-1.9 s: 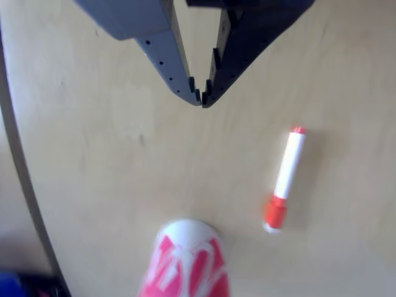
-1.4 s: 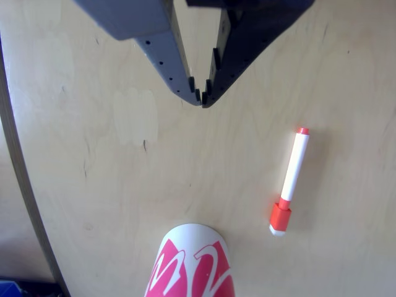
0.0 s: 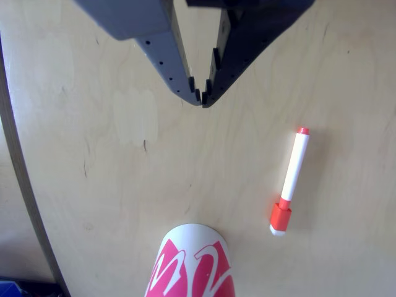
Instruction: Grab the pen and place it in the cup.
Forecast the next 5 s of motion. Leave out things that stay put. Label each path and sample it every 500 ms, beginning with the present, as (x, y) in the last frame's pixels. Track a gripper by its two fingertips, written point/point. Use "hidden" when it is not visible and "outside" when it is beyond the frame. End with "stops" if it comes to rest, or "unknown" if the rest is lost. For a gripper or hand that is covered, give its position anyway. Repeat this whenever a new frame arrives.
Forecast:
white marker pen with red cap: (290, 182) (292, 182) (266, 188) (229, 190) (188, 187) (194, 156) (195, 123) (199, 139) (197, 149) (183, 146) (166, 148)
grey and black gripper: (200, 105)/(204, 108) (200, 105)/(204, 108) (180, 108)/(204, 108) (169, 110)/(204, 108) (168, 110)/(204, 108) (168, 110)/(204, 108) (167, 110)/(204, 108) (150, 109)/(204, 108) (138, 108)/(204, 108) stops

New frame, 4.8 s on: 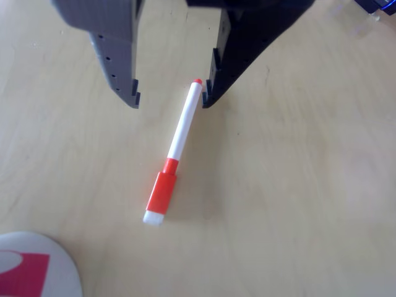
white marker pen with red cap: (174, 153) (153, 140) (169, 146) (184, 152) (199, 157) stops
grey and black gripper: (138, 108)/(204, 108) (137, 108)/(203, 108) (154, 108)/(204, 108) (171, 108)/(204, 108) (188, 108)/(205, 108) stops

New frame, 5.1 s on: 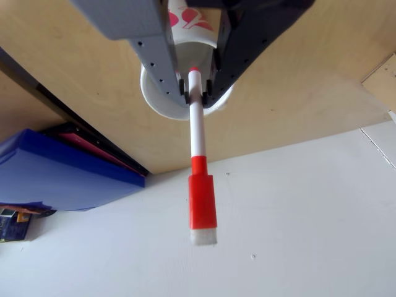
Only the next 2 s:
white marker pen with red cap: (199, 157) (199, 157) (196, 131) (192, 91) (192, 91)
grey and black gripper: (188, 108)/(205, 108) (188, 108)/(205, 108) (181, 108)/(204, 108) (171, 109)/(204, 108) (171, 109)/(204, 108)

